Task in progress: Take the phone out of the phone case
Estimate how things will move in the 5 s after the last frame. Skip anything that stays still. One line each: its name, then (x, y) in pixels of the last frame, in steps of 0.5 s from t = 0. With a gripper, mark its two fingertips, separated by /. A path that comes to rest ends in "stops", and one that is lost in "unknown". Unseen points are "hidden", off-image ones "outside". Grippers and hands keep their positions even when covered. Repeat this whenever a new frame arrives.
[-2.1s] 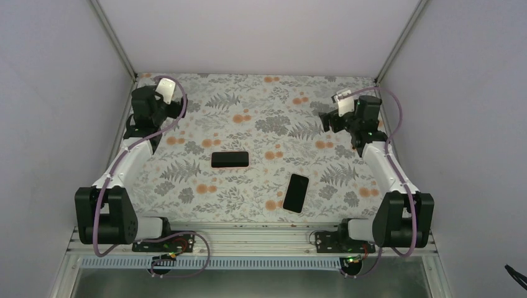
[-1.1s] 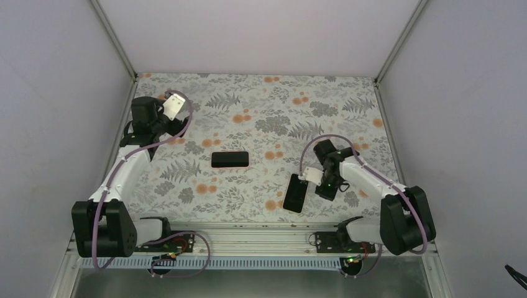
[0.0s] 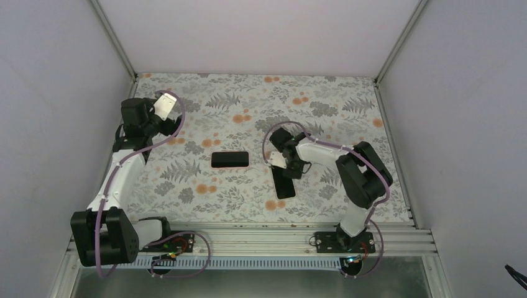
black phone: (282, 179) (280, 179) (280, 179) (281, 179) (282, 176) (282, 175) (282, 175) (282, 176) (282, 171) (280, 157) (269, 135)
beige phone case: (282, 179) (280, 179) (280, 179) (281, 179) (282, 176) (282, 175) (282, 175) (282, 176) (282, 171) (280, 157) (269, 135)
robot's left gripper: (158, 101)/(183, 115) (155, 104)/(180, 118) (153, 105)/(178, 119) (157, 109)/(180, 123) (163, 113)/(184, 128) (166, 120)/(186, 135) (166, 120)/(185, 135) (168, 120)/(187, 135) (182, 117)/(200, 134) (217, 120)/(226, 136) (235, 130)/(242, 138)
robot's right gripper: (294, 171)/(294, 171) (278, 161)/(278, 159) (271, 185)/(278, 162) (281, 190)/(287, 166) (285, 181)/(293, 158) (283, 184)/(290, 162) (283, 186)/(291, 166) (285, 190)/(292, 170) (286, 186)/(293, 169) (287, 173)/(294, 155) (269, 145)/(276, 126)

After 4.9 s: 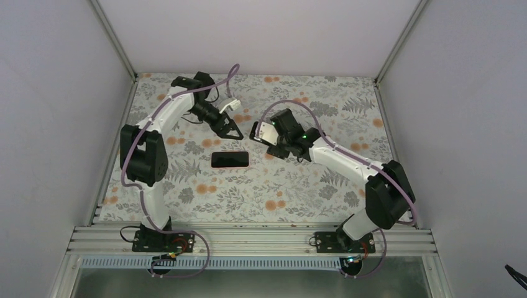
black phone: (270, 136) (259, 129) (258, 129) (255, 132) (252, 141) (256, 144) (258, 143) (264, 166) (263, 161) (266, 160) (267, 158)
beige phone case: (270, 136) (259, 129) (258, 129) (255, 132) (252, 141) (256, 144) (258, 143) (264, 166) (263, 161) (266, 160) (267, 158)
robot's left gripper: (235, 129)/(242, 138) (240, 128)/(246, 133) (245, 130)/(246, 131) (242, 131)/(243, 132) (242, 142)/(242, 144) (245, 145)/(245, 147) (252, 146)/(252, 148) (254, 165)/(254, 167) (253, 159)/(253, 161) stops
robot's right gripper: (272, 147)/(279, 129) (258, 141)/(265, 122) (256, 142)/(263, 119) (276, 141)/(285, 115) (276, 154)/(282, 130) (277, 155)/(282, 132) (283, 152)/(288, 131) (296, 127)/(305, 105) (294, 160)/(299, 136) (291, 169)/(295, 146) (290, 166)/(294, 142)

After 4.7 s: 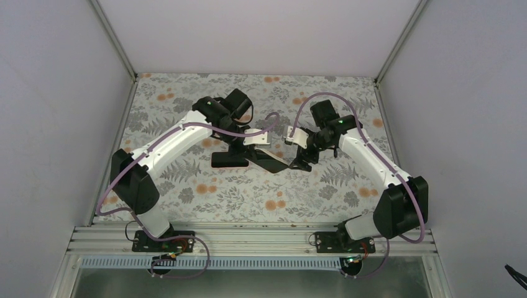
black phone: (267, 160) (267, 156) (268, 152) (264, 151) (257, 149) (256, 138) (270, 108) (280, 75) (282, 65) (283, 63) (283, 60)
beige phone case: (267, 160) (267, 156) (268, 152) (264, 151) (257, 149) (256, 138) (270, 108) (280, 75) (282, 65) (283, 63) (284, 60)
robot's left gripper: (256, 157)/(256, 159) (255, 156)/(255, 158) (257, 152)/(257, 154) (259, 145)/(259, 148) (245, 144)/(245, 147) (248, 116)/(250, 130) (242, 92)/(251, 122) (259, 82)/(273, 109) (274, 73)/(290, 98) (273, 68)/(290, 92) (270, 63)/(290, 84)
robot's right gripper: (290, 167)/(294, 144) (289, 164)/(294, 141) (289, 156)/(296, 133) (278, 149)/(280, 126) (264, 154)/(263, 144) (263, 147)/(263, 145) (281, 114)/(282, 113) (288, 79)/(289, 79) (290, 75)/(291, 74) stops

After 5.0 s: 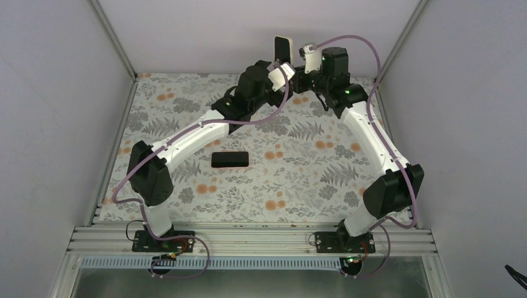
black phone: (283, 60) (283, 60) (282, 55) (284, 63) (245, 80) (206, 111) (194, 140) (194, 151) stops
beige phone case: (284, 60) (284, 60) (284, 56) (296, 67) (302, 94) (297, 126) (295, 141) (301, 141) (303, 141) stops
robot's left gripper: (270, 63)/(290, 84) (267, 72)/(281, 83) (273, 73)/(278, 76) (276, 77)/(278, 78) (243, 87)/(245, 88) (191, 120)/(192, 121) (189, 147)/(190, 151) (197, 144)/(201, 159) (201, 111)/(217, 137) (190, 98)/(211, 116) (171, 96)/(195, 110)
robot's right gripper: (288, 72)/(290, 71) (284, 75)/(285, 75) (282, 73)/(283, 72) (295, 75)/(296, 75) (321, 96)/(323, 95) (303, 136)/(304, 136) (302, 148)/(302, 147) (307, 139)/(316, 135) (276, 147)/(288, 125) (241, 165)/(246, 141) (219, 147)/(227, 125)

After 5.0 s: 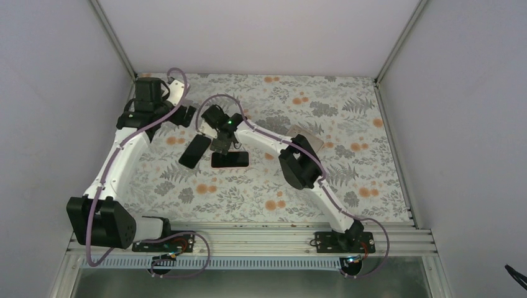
black phone in pink case: (230, 159) (232, 162) (241, 175) (250, 176) (259, 169) (262, 163) (261, 162) (263, 163) (251, 145) (243, 133) (237, 130)
robot's left gripper: (170, 96)/(194, 109) (153, 97)/(179, 107) (141, 99)/(168, 107) (142, 101)/(168, 108) (144, 101)/(169, 109) (145, 103)/(170, 110) (146, 104)/(170, 111) (164, 102)/(186, 111) (203, 113)/(218, 122) (225, 119)/(234, 125) (234, 120)/(237, 122)
robot's right gripper: (219, 147)/(227, 125) (216, 155)/(223, 134) (228, 186)/(230, 165) (243, 176)/(248, 152) (257, 175)/(262, 151) (267, 175)/(274, 153) (269, 175)/(276, 154) (269, 173)/(274, 157) (262, 159)/(268, 141) (252, 145)/(259, 125) (243, 141)/(251, 121)

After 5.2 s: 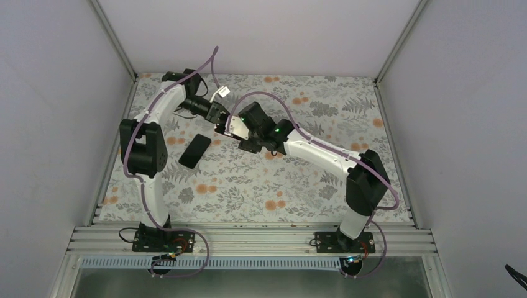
black phone in pink case: (236, 132) (236, 137) (237, 147) (235, 150) (238, 153) (239, 152) (241, 151) (244, 153) (244, 165) stops
robot's left gripper: (235, 122)/(236, 122) (235, 127)/(235, 128) (238, 140)/(238, 142) (238, 145)/(238, 147) (240, 146)/(240, 148) (243, 145)/(243, 148) (245, 146)/(245, 148) (248, 150)/(248, 153) (248, 165)/(248, 168) (248, 163)/(248, 166) (250, 159)/(250, 162)
robot's right gripper: (244, 141)/(251, 121) (250, 147)/(258, 121) (260, 157)/(265, 134) (261, 157)/(265, 136) (266, 162)/(268, 142) (265, 164)/(267, 144) (265, 162)/(266, 143) (268, 162)/(270, 145) (271, 149)/(274, 131) (272, 180)/(272, 158) (268, 181)/(268, 160)

